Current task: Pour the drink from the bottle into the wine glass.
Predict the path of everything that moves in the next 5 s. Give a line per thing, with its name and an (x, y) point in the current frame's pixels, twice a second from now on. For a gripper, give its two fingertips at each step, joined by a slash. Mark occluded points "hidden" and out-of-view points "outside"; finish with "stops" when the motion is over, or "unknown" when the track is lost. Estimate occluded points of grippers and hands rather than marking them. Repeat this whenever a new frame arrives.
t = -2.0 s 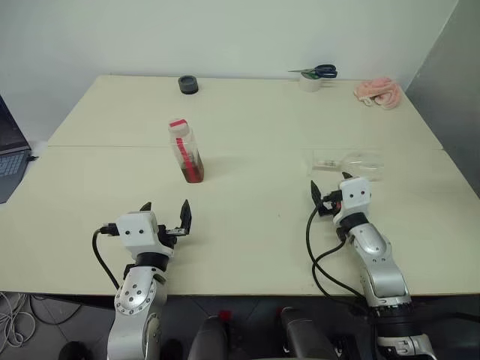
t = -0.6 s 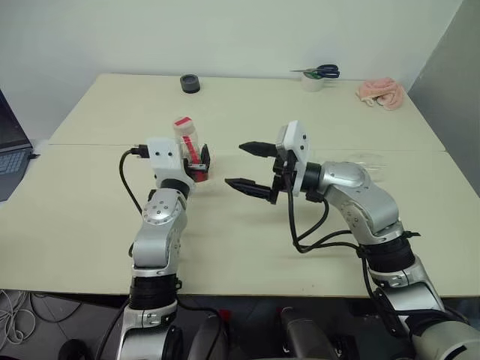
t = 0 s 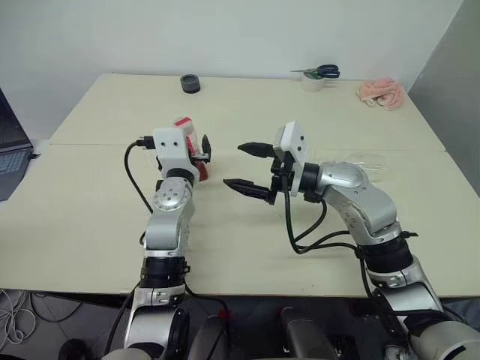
clear drink bottle with red stripe: (191, 152) (191, 152) (191, 152) (194, 151) (208, 155) (228, 166) (231, 167) (247, 176) (263, 185) (273, 188) (275, 187)
bottle cap with red stripe: (183, 124) (183, 124) (183, 124) (187, 124) (200, 126) (225, 136) (229, 139) (244, 148) (259, 157) (269, 160) (274, 159)
left gripper: (171, 137)/(205, 134) (172, 135)/(206, 133) (175, 132)/(210, 130) (180, 133)/(201, 130) (192, 134)/(219, 139) (219, 146)/(243, 151) (222, 146)/(246, 155) (243, 155)/(262, 167) (264, 164)/(277, 179) (276, 167)/(285, 185) (279, 167)/(288, 185)
right gripper: (223, 181)/(237, 147) (225, 183)/(240, 151) (225, 186)/(239, 152) (227, 186)/(240, 153) (213, 129)/(238, 104) (204, 142)/(227, 123) (214, 139)/(229, 128) (235, 153)/(245, 135) (255, 167)/(262, 141) (268, 177)/(277, 139) (263, 168)/(276, 144)

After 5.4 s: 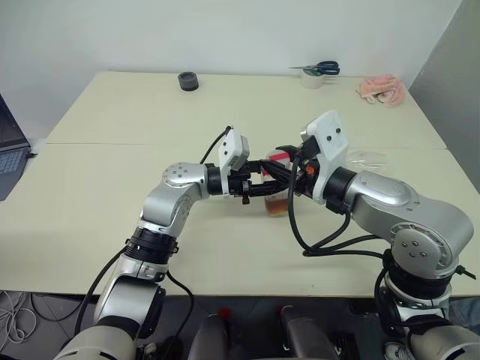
clear drink bottle with red stripe: (277, 187) (280, 193) (270, 194) (269, 189) stops
bottle cap with red stripe: (278, 159) (282, 165) (270, 166) (270, 161) (271, 159) (270, 159) stops
left gripper: (281, 166)/(289, 185) (285, 172)/(294, 192) (276, 173)/(284, 192) (272, 167)/(281, 185) (273, 166)/(282, 184) stops
right gripper: (259, 160)/(276, 148) (267, 173)/(270, 155) (276, 173)/(281, 137) (260, 165)/(284, 137) (254, 160)/(272, 145) (263, 164)/(274, 143) (273, 169)/(281, 139) (275, 174)/(282, 137) (250, 157)/(271, 128) (247, 157)/(269, 131) (251, 166)/(272, 138)

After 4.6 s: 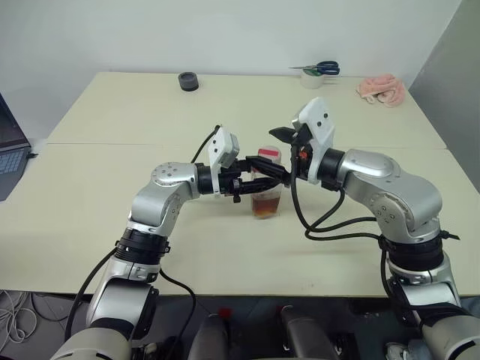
bottle cap with red stripe: (269, 156) (268, 156) (269, 156) (269, 157) (269, 157) (269, 157) (269, 157) (269, 157) (269, 157) (272, 156) (283, 126)
right gripper: (246, 157)/(269, 131) (252, 168)/(272, 139) (241, 164)/(260, 134) (244, 163)/(264, 134) (248, 162)/(268, 134) (247, 166)/(265, 136) (247, 160)/(267, 134) (250, 172)/(267, 141) (249, 167)/(264, 142) (254, 160)/(264, 143) (265, 128)/(275, 115)

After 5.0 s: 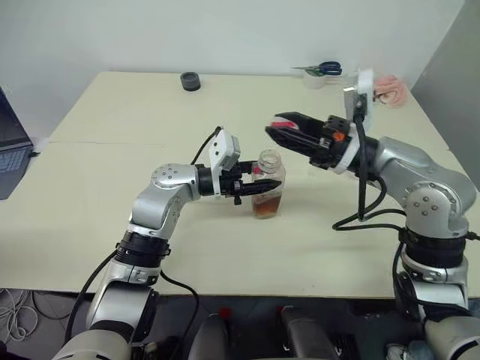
clear drink bottle with red stripe: (268, 185) (269, 183) (269, 179) (238, 170) (202, 163) (167, 156) (162, 157) (157, 159) stops
bottle cap with red stripe: (283, 126) (374, 211) (379, 214) (379, 216) (381, 217) (383, 218) hidden hidden hidden hidden (375, 214)
clear wine glass: (352, 165) (349, 164) (349, 164) (352, 164) (354, 165) (357, 166) (351, 165) (344, 163) (342, 162) (343, 158) (332, 148)
left gripper: (271, 165)/(282, 182) (273, 163)/(283, 181) (273, 159)/(283, 176) (233, 151)/(250, 164) (188, 145)/(213, 154) (143, 139)/(175, 144) (177, 154)/(204, 166) (219, 170)/(240, 192) (239, 175)/(258, 201) (239, 175)/(259, 200) (231, 174)/(252, 198)
right gripper: (265, 128)/(275, 115) (361, 207)/(374, 206) (359, 203)/(389, 202) (314, 193)/(341, 181) (265, 188)/(287, 169) (215, 183)/(233, 156) (250, 173)/(269, 161) (294, 161)/(313, 168) (312, 147)/(324, 167) (319, 143)/(324, 164) (313, 147)/(320, 157)

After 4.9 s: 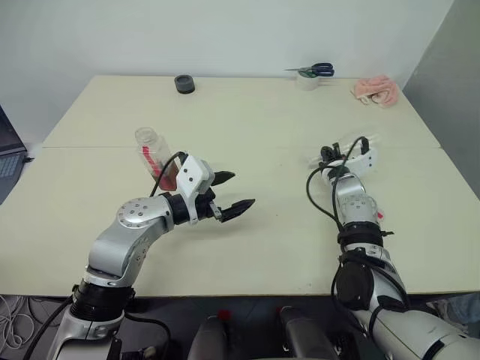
clear drink bottle with red stripe: (158, 159) (154, 160) (154, 160) (157, 160) (157, 160) (161, 159) (162, 158) (162, 158) (165, 92) (222, 75) (254, 88)
bottle cap with red stripe: (377, 215) (371, 212) (372, 212) (373, 214) (374, 214) (377, 216) (378, 216) (378, 216) (392, 223) (384, 218) hidden
clear wine glass: (345, 151) (291, 142) (274, 163) (278, 162) (280, 162) (283, 162) (284, 162) (284, 162) (300, 164) (291, 163) (288, 163)
left gripper: (235, 174)/(256, 200) (218, 175)/(239, 196) (211, 177)/(232, 197) (187, 176)/(212, 190) (135, 173)/(167, 181) (137, 153)/(171, 160) (141, 141)/(174, 149) (147, 138)/(174, 142) (153, 68)/(183, 84) (234, 50)/(244, 80) (279, 72)/(272, 103)
right gripper: (325, 147)/(329, 158) (276, 153)/(290, 157) (265, 180)/(279, 176) (265, 196)/(283, 176) (297, 154)/(313, 114) (275, 157)/(284, 115) (262, 164)/(269, 123) (259, 166)/(266, 124) (328, 155)/(347, 122) (321, 175)/(345, 145) (316, 186)/(340, 157)

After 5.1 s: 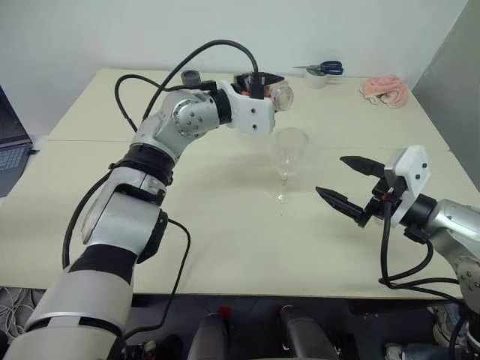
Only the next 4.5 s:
clear drink bottle with red stripe: (259, 92) (266, 96) (268, 97) (268, 97) (268, 97) (268, 97) (268, 97) (268, 97) (266, 88) (269, 89)
left gripper: (285, 78)/(275, 108) (291, 89)/(276, 111) (293, 91)/(276, 112) (293, 92)/(276, 113) (293, 93)/(276, 113) (293, 94)/(276, 113) (293, 94)/(276, 113) (293, 93)/(276, 112) (292, 84)/(275, 104) (295, 88)/(277, 107)
right gripper: (316, 187)/(340, 158) (315, 184)/(340, 155) (315, 180)/(339, 151) (314, 177)/(338, 148) (315, 175)/(339, 147) (314, 175)/(340, 147) (314, 173)/(340, 146) (313, 173)/(338, 146) stops

